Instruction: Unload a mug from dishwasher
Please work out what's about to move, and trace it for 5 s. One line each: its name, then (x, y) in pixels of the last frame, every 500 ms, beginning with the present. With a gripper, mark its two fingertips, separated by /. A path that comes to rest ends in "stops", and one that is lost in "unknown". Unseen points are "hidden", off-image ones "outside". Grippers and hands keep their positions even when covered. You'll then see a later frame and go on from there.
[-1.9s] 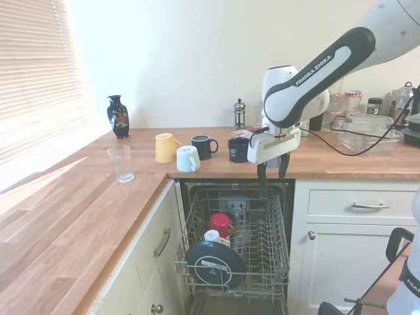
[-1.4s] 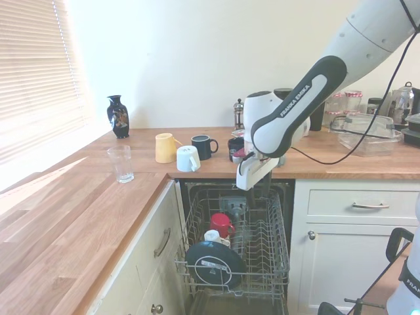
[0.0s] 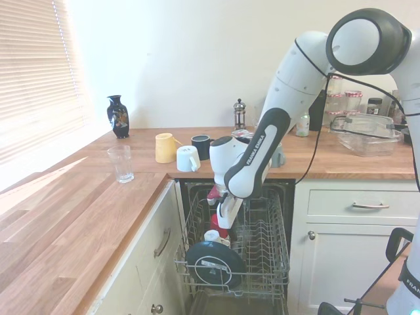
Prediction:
gripper: (240, 223)/(234, 239) (237, 228)/(232, 244) (230, 234)/(225, 250) (223, 235)/(219, 252) (222, 238)/(219, 254) (221, 246)/(218, 262) (221, 246)/(217, 262) (222, 247)/(219, 261) (222, 250)/(220, 258) (221, 249)/(221, 250) (221, 249)/(221, 250)

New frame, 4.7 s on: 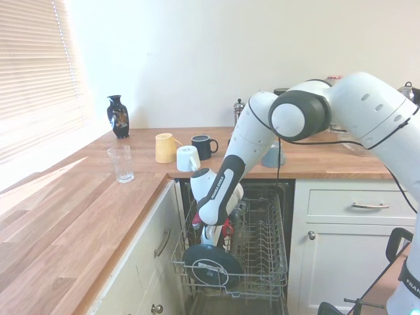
white patterned mug: (211, 240) (211, 236) (212, 227) (214, 206) (214, 177) (215, 161) (213, 163) (215, 162) (219, 159) (223, 157) (226, 156)
gripper: (221, 249)/(221, 250) (221, 246)/(221, 247) (223, 236)/(223, 237) (228, 213)/(227, 214) (225, 183)/(224, 184) (227, 168)/(227, 169) (223, 171)/(223, 172) (224, 171)/(223, 172) (229, 169)/(228, 169) (231, 168)/(231, 168) (235, 166)/(234, 167)

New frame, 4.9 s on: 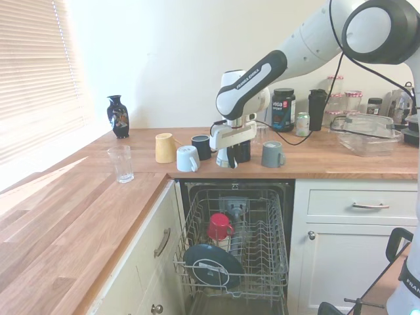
white patterned mug: (226, 156) (229, 157) (231, 158) (233, 160) (234, 162) (236, 162) (239, 160) stops
gripper: (234, 167)/(233, 167) (237, 168)/(236, 168) (239, 169)/(238, 169) (241, 170)/(240, 170) (242, 173)/(241, 174) (244, 172)/(243, 172) (246, 171)/(245, 171) (247, 171)/(247, 171) (249, 171)/(245, 172) (250, 168)/(238, 171) (252, 160)/(236, 165)

